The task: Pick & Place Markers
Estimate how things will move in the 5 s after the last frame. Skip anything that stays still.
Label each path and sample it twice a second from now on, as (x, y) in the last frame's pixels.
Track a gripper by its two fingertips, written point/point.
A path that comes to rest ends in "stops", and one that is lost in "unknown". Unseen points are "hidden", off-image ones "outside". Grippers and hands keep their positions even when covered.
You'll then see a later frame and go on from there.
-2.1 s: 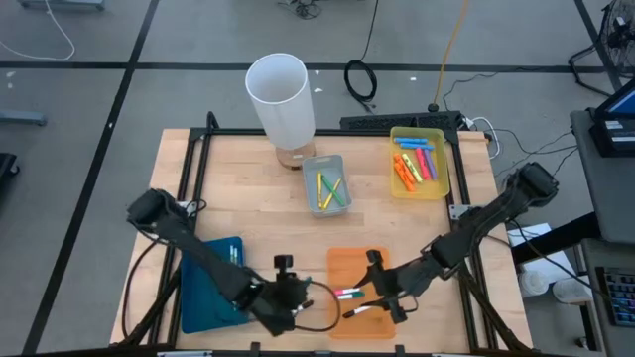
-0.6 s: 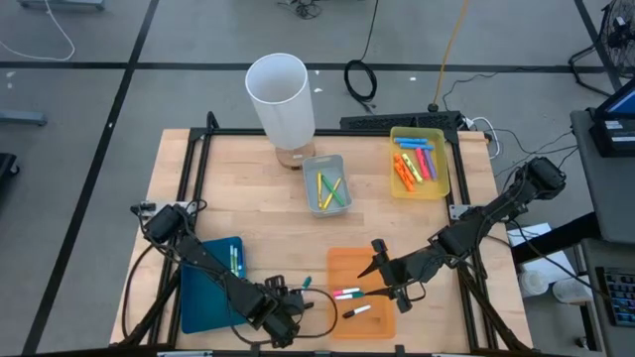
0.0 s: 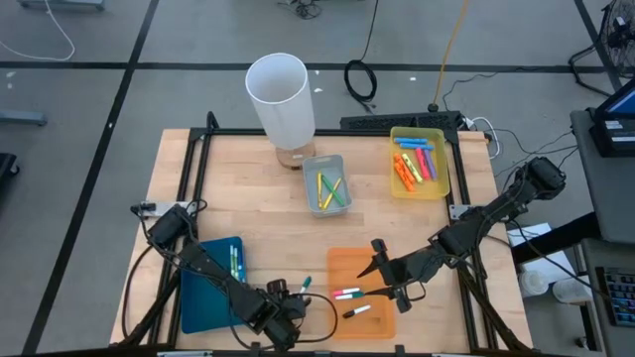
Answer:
yellow-capped white marker: hidden hidden hidden (283, 312) (283, 312) (283, 312) (282, 297) (306, 272) (317, 254) (323, 241) (324, 241)
robot's left gripper: (292, 306)/(295, 326) (287, 299)/(289, 318) (278, 298)/(279, 317) (267, 300)/(269, 319) (270, 300)/(273, 319) (269, 307)/(270, 314) (274, 304)/(274, 306) (307, 273)/(307, 276) (329, 245)/(328, 248) stops
robot's right gripper: (363, 294)/(358, 279) (362, 293)/(357, 277) (362, 293)/(357, 277) (362, 293)/(357, 277) (362, 293)/(357, 277) (362, 293)/(357, 277) (362, 292)/(356, 277) (361, 279)/(358, 264) (359, 239)/(362, 224) (344, 250)/(343, 234) (329, 240)/(329, 224)

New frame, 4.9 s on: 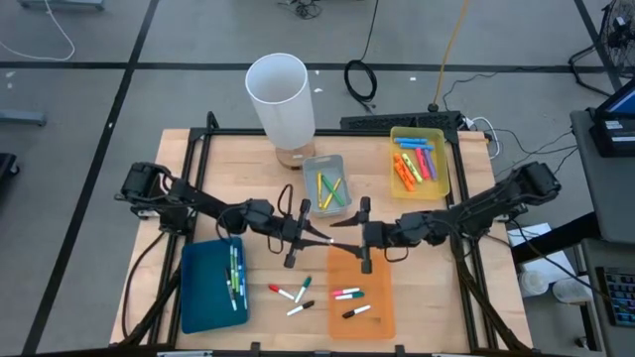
yellow-capped white marker: (323, 241) (325, 239) (327, 239) (329, 240) (348, 266) (361, 290) (361, 299) (358, 302) stops
robot's left gripper: (331, 242)/(330, 246) (330, 239)/(329, 242) (330, 237)/(329, 240) (331, 235)/(330, 240) (323, 218)/(324, 236) (304, 232)/(305, 250) (307, 242)/(308, 260) (299, 272)/(298, 290) (280, 286)/(276, 303) (277, 278)/(275, 295) (277, 282)/(273, 298)
robot's right gripper: (330, 242)/(330, 226) (326, 240)/(326, 224) (323, 238)/(323, 229) (325, 242)/(325, 240) (341, 264)/(340, 262) (357, 295)/(355, 288) (361, 303)/(357, 288) stops

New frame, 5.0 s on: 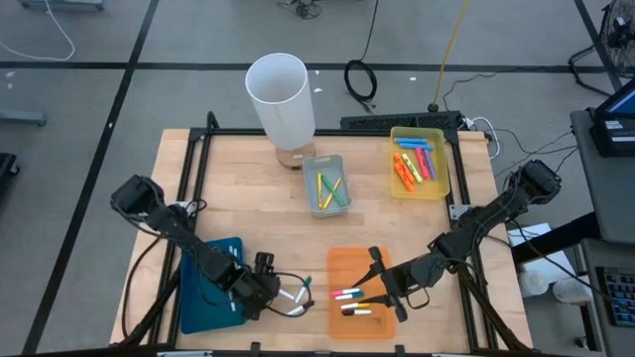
red-capped white marker: (282, 293) (282, 293) hidden hidden hidden hidden (311, 273) (317, 274) (327, 275) (338, 279) (350, 292)
robot's left gripper: (277, 282)/(273, 298) (287, 293)/(284, 304) (277, 284)/(273, 299) (276, 285)/(273, 295) (278, 288)/(278, 291) (297, 266)/(297, 269) (317, 264)/(316, 267) (322, 274)/(322, 277) (339, 275)/(338, 278) (340, 277)/(339, 280) (337, 280)/(335, 287)
robot's right gripper: (358, 302)/(352, 288) (357, 302)/(352, 288) (358, 302)/(352, 288) (358, 302)/(352, 288) (357, 302)/(352, 288) (356, 299)/(351, 285) (347, 268)/(346, 255) (337, 275)/(335, 257) (335, 283)/(332, 265) (333, 280)/(332, 269) (337, 279)/(337, 277)

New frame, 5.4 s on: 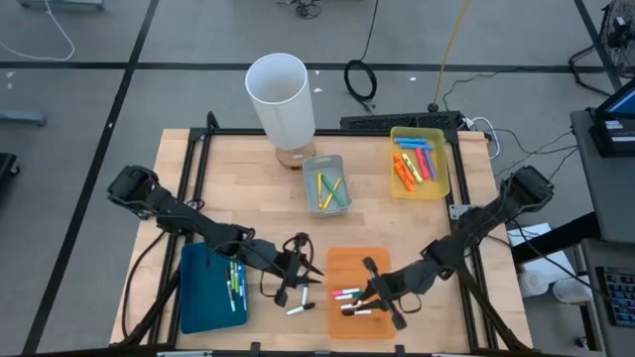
black-capped white marker: (356, 312) (357, 324) stops
robot's left gripper: (325, 276)/(322, 283) (325, 275)/(323, 282) (309, 287)/(308, 294) (296, 318)/(294, 324) (296, 329)/(294, 336) (287, 308)/(287, 315) (288, 305)/(288, 311) (287, 319)/(288, 325) (297, 314)/(299, 320) (293, 307)/(296, 312) (291, 313)/(294, 318)
robot's right gripper: (354, 310)/(353, 308) (353, 316)/(348, 303) (353, 316)/(347, 301) (350, 312)/(344, 297) stops

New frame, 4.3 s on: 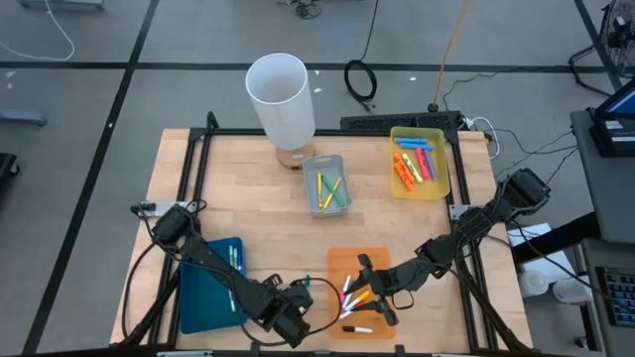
black-capped white marker: hidden hidden (302, 309) (300, 300) (297, 291) (304, 275) (336, 282) (356, 293) stops
robot's left gripper: (294, 306)/(297, 311) (292, 312)/(294, 318) (291, 309)/(292, 316) (296, 306)/(296, 308) (284, 294)/(284, 295) (305, 280)/(305, 282) (308, 273)/(308, 273) (308, 276)/(308, 276) (295, 296)/(294, 302) (297, 287)/(300, 304) (295, 283)/(302, 297)
robot's right gripper: (349, 310)/(344, 296) (349, 311)/(344, 296) (349, 310)/(344, 296) (349, 310)/(344, 296) (347, 306)/(343, 292) (344, 296)/(340, 282) (327, 262)/(327, 247) (332, 279)/(329, 265) (337, 290)/(333, 276) (346, 284)/(341, 269) (348, 286)/(344, 271)

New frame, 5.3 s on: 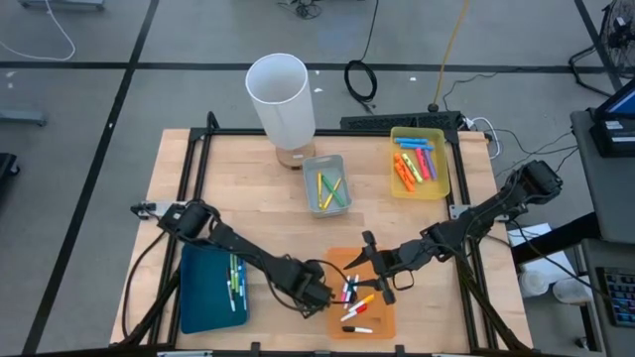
green-capped white marker: hidden hidden (319, 295) (326, 285) (332, 284) (347, 290) (362, 302) stops
robot's left gripper: (290, 284)/(296, 293) (284, 280)/(284, 282) (306, 286)/(306, 289) (328, 286)/(328, 289) (333, 281)/(333, 284) (332, 284)/(330, 295) (306, 277)/(300, 303) (296, 274)/(288, 301) (266, 237)/(263, 263) (246, 220)/(242, 241) (237, 213)/(233, 234)
robot's right gripper: (349, 286)/(344, 271) (349, 286)/(345, 271) (343, 277)/(340, 262) (334, 290)/(330, 274) (330, 289)/(326, 275) (332, 293)/(331, 291) (357, 314)/(355, 309) (366, 322)/(357, 306) (421, 307)/(403, 293) (429, 277)/(412, 264) (435, 270)/(419, 256)

